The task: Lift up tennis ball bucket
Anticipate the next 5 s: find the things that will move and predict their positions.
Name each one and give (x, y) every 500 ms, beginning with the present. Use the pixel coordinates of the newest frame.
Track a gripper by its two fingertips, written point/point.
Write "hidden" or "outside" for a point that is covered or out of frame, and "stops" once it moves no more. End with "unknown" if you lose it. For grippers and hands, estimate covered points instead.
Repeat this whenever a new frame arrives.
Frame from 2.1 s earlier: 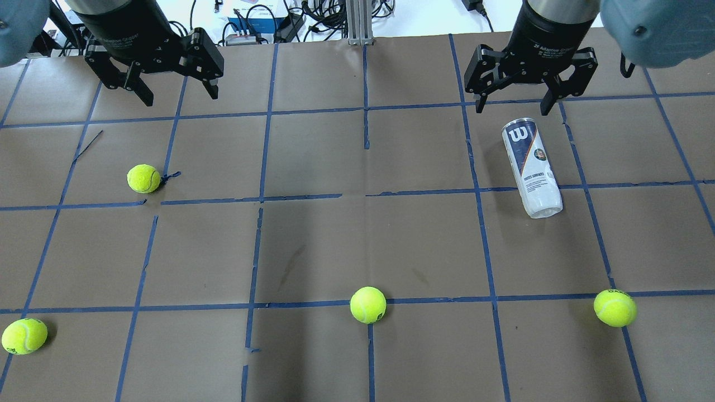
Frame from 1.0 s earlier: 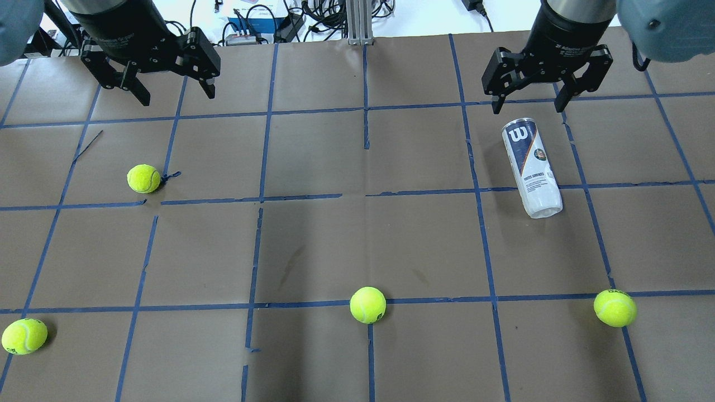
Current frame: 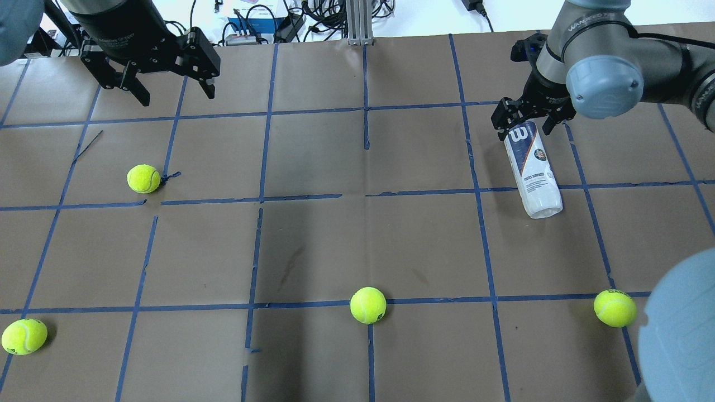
white and blue Wilson tennis ball can: (532, 168) (532, 168) (532, 168) (532, 168) (530, 168) (529, 157) (479, 130) (421, 109) (377, 112) (366, 122) (361, 127)
robot's right gripper: (503, 136)/(545, 130) (508, 138)/(547, 130) (513, 144)/(551, 137) (511, 158)/(548, 152) (510, 173)/(546, 168) (518, 164)/(539, 161) (472, 137)/(494, 127) (409, 120)/(423, 101) (375, 126)/(379, 103) (365, 138)/(365, 114) (365, 144)/(366, 110)

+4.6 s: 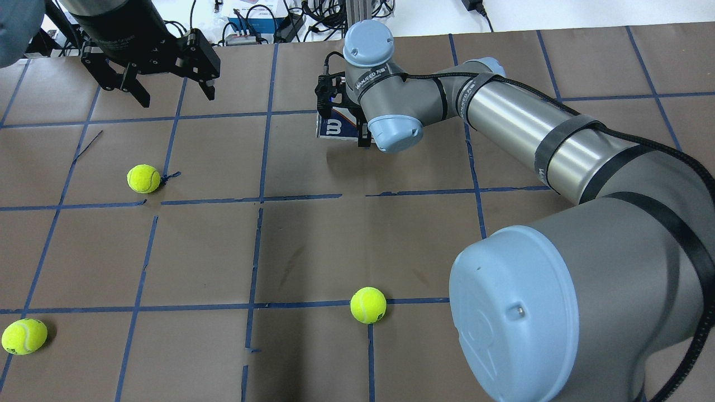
white and blue Wilson tennis ball can: (364, 123) (361, 127) (361, 127) (361, 127) (361, 127) (361, 127) (360, 127) (348, 113) (336, 99) (320, 86) (309, 97)
robot's left gripper: (151, 102)/(210, 96) (155, 108)/(214, 101) (180, 101)/(233, 94) (225, 105)/(264, 95) (269, 122)/(300, 105) (301, 127)/(326, 108) (326, 136)/(349, 121) (341, 114)/(348, 109) (343, 77)/(345, 76) (327, 69)/(329, 68) (319, 82)/(322, 83)
robot's right gripper: (365, 139)/(365, 115) (365, 143)/(366, 109) (382, 101)/(390, 63) (436, 75)/(467, 45) (494, 103)/(545, 90) (505, 113)/(560, 106) (506, 106)/(562, 100) (501, 105)/(558, 103) (499, 106)/(556, 106) (487, 112)/(544, 111) (492, 113)/(549, 113)

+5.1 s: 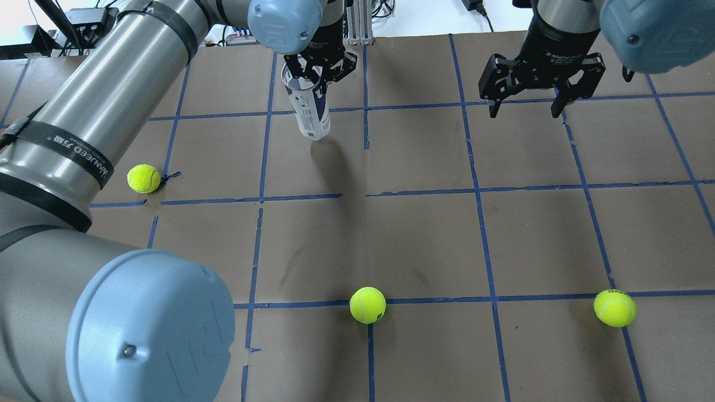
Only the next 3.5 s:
white and blue Wilson tennis ball can: (307, 100) (306, 115) (304, 114) stops
robot's left gripper: (319, 89)/(321, 89) (318, 102)/(321, 102) (303, 89)/(334, 94) (272, 86)/(314, 92) (208, 145)/(256, 147) (183, 138)/(238, 133) (177, 136)/(233, 129) (175, 134)/(231, 127)

